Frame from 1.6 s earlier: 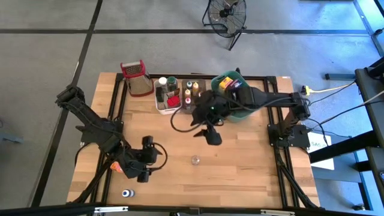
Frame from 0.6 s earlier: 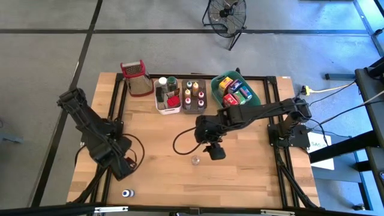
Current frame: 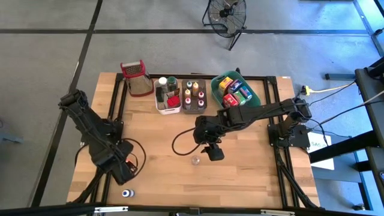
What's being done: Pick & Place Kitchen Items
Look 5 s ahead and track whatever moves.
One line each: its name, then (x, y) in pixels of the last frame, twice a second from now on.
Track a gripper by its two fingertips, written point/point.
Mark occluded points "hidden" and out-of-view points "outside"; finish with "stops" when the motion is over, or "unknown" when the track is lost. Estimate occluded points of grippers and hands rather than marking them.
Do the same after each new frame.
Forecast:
orange and white box: hidden hidden (125, 162) (125, 162) (126, 162) (127, 162) (129, 162) (132, 161) (137, 160) (152, 155) (167, 150)
robot's left gripper: (116, 159)/(125, 167) (113, 161)/(123, 169) (113, 159)/(122, 167) (113, 158)/(123, 166) (114, 159)/(123, 167) (114, 162)/(123, 169) (116, 162)/(123, 170) (118, 165)/(122, 169) (127, 163)/(130, 168) (143, 151)/(145, 157) (166, 147)/(166, 153)
robot's right gripper: (202, 153)/(198, 143) (203, 156)/(199, 146) (202, 156)/(198, 146) (202, 156)/(198, 146) (202, 156)/(198, 146) (200, 152)/(197, 142) (200, 152)/(197, 142) (200, 152)/(197, 142) (206, 161)/(202, 151) (193, 156)/(189, 140) (184, 156)/(182, 139)

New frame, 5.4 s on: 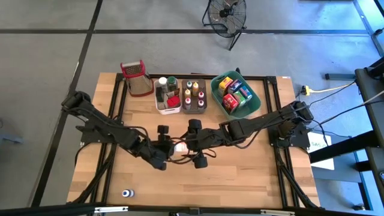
orange and white box: (179, 146) (180, 146) (182, 146) (182, 146) (181, 145) (195, 139) (212, 130) (229, 122) (235, 111) (242, 100) (222, 100)
robot's left gripper: (177, 143)/(176, 149) (180, 139)/(181, 146) (183, 140)/(183, 147) (183, 141)/(184, 147) (183, 141)/(183, 147) (183, 140)/(183, 149) (181, 135)/(181, 147) (176, 135)/(177, 147) (174, 135)/(175, 146) (175, 130)/(176, 141) (175, 131)/(176, 142)
robot's right gripper: (182, 155)/(180, 139) (182, 153)/(180, 137) (182, 150)/(180, 133) (181, 149)/(180, 134) (181, 147)/(180, 137) (181, 146)/(180, 138) (195, 151)/(195, 144) (227, 128)/(230, 121) (249, 108)/(255, 102) (239, 105)/(245, 102) (219, 104)/(224, 100)

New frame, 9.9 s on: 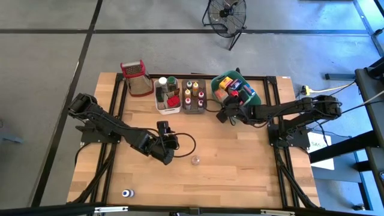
orange and white box: (221, 95) (222, 97) (223, 99) (225, 99) (227, 101) (229, 103) stops
robot's right gripper: (220, 102)/(226, 97) (221, 106)/(227, 101) (222, 109)/(228, 102) (223, 107)/(230, 100) (223, 106)/(231, 99) (224, 108)/(231, 101) (223, 108)/(231, 100) (225, 107)/(233, 98) (223, 104)/(231, 95) (230, 104)/(240, 96) (233, 103)/(243, 95)

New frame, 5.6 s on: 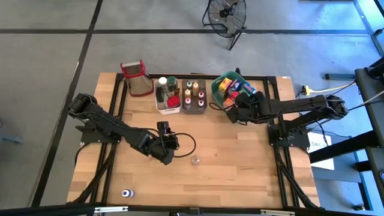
robot's right gripper: (234, 104)/(244, 97) (234, 105)/(244, 99) (238, 106)/(248, 99) (236, 104)/(246, 97) (236, 103)/(246, 96) (247, 89)/(259, 84) (250, 80)/(262, 77) (248, 86)/(259, 82) (247, 89)/(258, 85) (245, 84)/(256, 80) (231, 104)/(239, 95)

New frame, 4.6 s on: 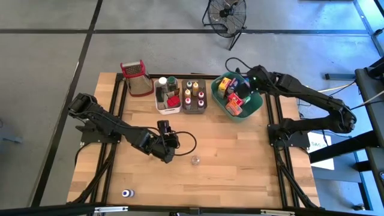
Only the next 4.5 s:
robot's left gripper: (175, 132)/(176, 143) (173, 135)/(174, 146) (173, 143)/(173, 153) (188, 152)/(184, 162) (195, 156)/(190, 166) (199, 153)/(194, 163) (199, 155)/(194, 164) stops
robot's right gripper: (242, 86)/(252, 81) (229, 110)/(235, 101) (223, 145)/(224, 132) (217, 149)/(220, 136) (218, 158)/(220, 143) (219, 161)/(220, 146) stops

